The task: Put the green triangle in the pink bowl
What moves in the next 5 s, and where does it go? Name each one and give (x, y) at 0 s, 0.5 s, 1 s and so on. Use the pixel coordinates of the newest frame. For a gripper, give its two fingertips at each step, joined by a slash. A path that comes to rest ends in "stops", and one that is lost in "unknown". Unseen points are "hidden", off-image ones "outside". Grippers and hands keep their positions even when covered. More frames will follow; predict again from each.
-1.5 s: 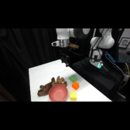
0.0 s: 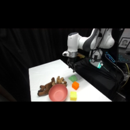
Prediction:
green soft triangle: (73, 78) (73, 78) (73, 78) (73, 78) (73, 78) (73, 79) (72, 78) (72, 77) (71, 73) (71, 71) (72, 70)
gripper: (69, 68)/(74, 72) (70, 70)/(74, 75) (70, 71)/(74, 76) (71, 73)/(74, 77) (72, 75)/(75, 79) (72, 77)/(75, 80) (73, 78)/(74, 79) (72, 76)/(73, 77) (72, 73)/(73, 74) (72, 70)/(73, 71) (72, 70)/(73, 71)

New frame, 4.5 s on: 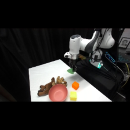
green soft triangle: (71, 71) (71, 70) (69, 70) (65, 74) (60, 77) (57, 82) (57, 86) (58, 91) (59, 94) stops
gripper: (72, 70)/(73, 72) (72, 70)/(73, 71) (70, 70)/(71, 71) (66, 73)/(67, 74) (62, 76)/(63, 78) (59, 81)/(60, 83) (59, 84)/(59, 86) (60, 89)/(60, 91) (59, 89)/(61, 94) (56, 86)/(59, 94) (57, 81)/(61, 89)

